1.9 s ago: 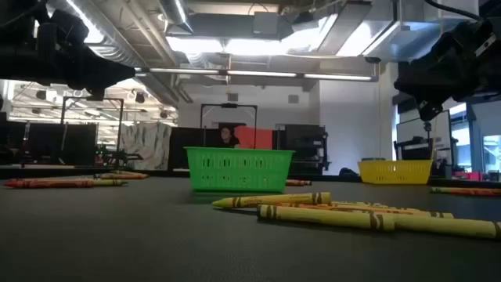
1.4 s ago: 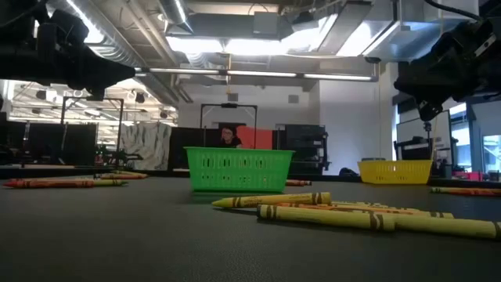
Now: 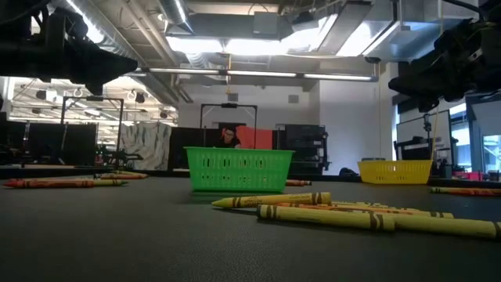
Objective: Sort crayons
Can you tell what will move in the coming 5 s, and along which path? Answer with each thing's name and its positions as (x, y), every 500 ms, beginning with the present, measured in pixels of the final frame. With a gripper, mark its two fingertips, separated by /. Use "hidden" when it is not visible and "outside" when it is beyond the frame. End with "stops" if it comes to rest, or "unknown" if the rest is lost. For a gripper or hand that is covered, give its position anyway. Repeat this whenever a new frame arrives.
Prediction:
dark crayon: hidden hidden hidden hidden hidden hidden hidden hidden (310, 150) (344, 134) (371, 150)
left gripper: (138, 63)/(136, 67) (146, 53)/(144, 55) (155, 42)/(152, 44) (166, 36)/(164, 38) (189, 49)/(187, 51) (203, 55)/(201, 57) (203, 50)/(201, 52) (202, 33)/(200, 35) (200, 16)/(197, 19) stops
right gripper: (388, 84)/(390, 86) (372, 94)/(375, 97) (356, 105)/(360, 107) (339, 120)/(344, 122) (318, 154)/(324, 156) (302, 177)/(310, 180) (300, 182)/(308, 186) (303, 178)/(307, 180) (314, 150)/(318, 152) (352, 134)/(357, 136) (377, 150)/(382, 151)

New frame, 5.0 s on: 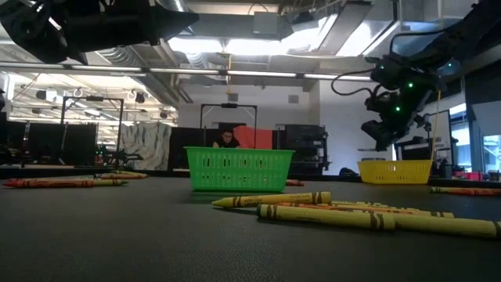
right gripper: (377, 150)/(382, 151) (365, 146)/(373, 147) (340, 135)/(348, 138) (310, 133)/(317, 137) (295, 165)/(303, 168) (292, 176)/(301, 178) (291, 181)/(300, 183) (295, 182)/(299, 183) (294, 173)/(301, 175) (294, 177)/(300, 179) (294, 180)/(299, 182)

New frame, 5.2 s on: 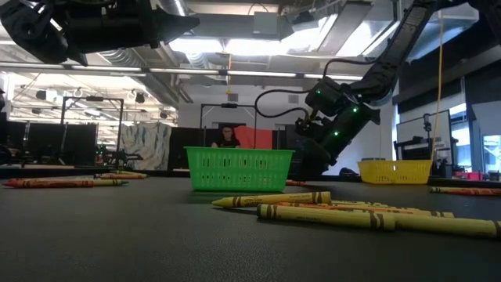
dark crayon: hidden hidden (309, 153) (335, 143) (365, 150) hidden hidden hidden hidden hidden hidden
left gripper: (200, 20)/(198, 23) (201, 20)/(198, 23) (201, 20)/(199, 23) (201, 20)/(199, 23) (201, 20)/(199, 23) (215, 50)/(212, 53) (232, 88)/(229, 90) (246, 124)/(243, 126) (251, 152)/(245, 152) (248, 171)/(237, 171) (241, 180)/(228, 180)
right gripper: (294, 182)/(298, 183) (306, 168)/(310, 170) (319, 155)/(322, 156) (347, 141)/(351, 143) (373, 150)/(378, 150) (358, 129)/(362, 130) (332, 101)/(336, 103) (311, 80)/(315, 82) stops

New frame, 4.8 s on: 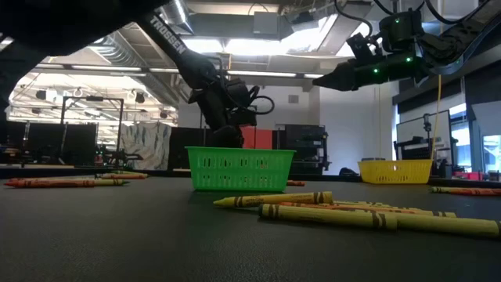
green crayon: hidden hidden hidden hidden (239, 122) (238, 134) (237, 146) hidden hidden hidden hidden
left gripper: (243, 179)/(229, 179) (239, 181)/(227, 181) (235, 182)/(229, 182) (234, 178)/(230, 178) (228, 137)/(224, 138) (223, 134)/(218, 134) (222, 142)/(217, 143) (228, 128)/(223, 130) (234, 114)/(228, 117) (241, 121)/(235, 124) (246, 138)/(240, 140)
right gripper: (312, 81)/(315, 85) (311, 81)/(315, 84) (311, 81)/(314, 84) (310, 79)/(314, 82) (311, 82)/(314, 85) (311, 82)/(315, 85) (311, 82)/(315, 85) (311, 82)/(315, 85) (311, 83)/(315, 86) (309, 91)/(313, 95) (294, 126)/(300, 130)

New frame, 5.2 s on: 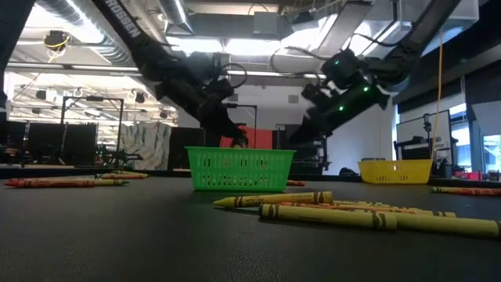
dark crayon: hidden hidden hidden hidden hidden hidden hidden hidden (309, 157) (350, 148) (372, 152)
left gripper: (247, 139)/(241, 141) (249, 105)/(243, 109) (254, 100)/(249, 105) stops
right gripper: (287, 140)/(294, 144) (287, 162)/(295, 166) (283, 171)/(293, 174) (282, 176)/(291, 179) (281, 179)/(289, 182) (283, 181)/(288, 183) (288, 176)/(292, 178) (296, 168)/(300, 169) (314, 158)/(319, 160) (352, 148)/(357, 149) (374, 152)/(380, 153)

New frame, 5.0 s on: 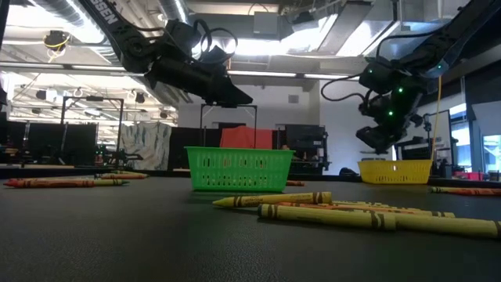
left gripper: (253, 99)/(248, 104) (253, 99)/(248, 104) (251, 103)/(246, 108) (243, 126)/(237, 128) (240, 158)/(229, 159) (238, 173)/(226, 174) (239, 179)/(229, 180) (238, 181)/(231, 182) (239, 154)/(229, 156) (226, 145)/(220, 149) (231, 143)/(226, 146)
right gripper: (375, 153)/(381, 154) (332, 146)/(340, 148) (297, 142)/(305, 146) (291, 150)/(299, 154) (291, 151)/(299, 155) (291, 152)/(299, 156) (291, 150)/(298, 154) (290, 157)/(297, 161) (274, 171)/(283, 174) (274, 179)/(284, 181) (279, 179)/(287, 182)

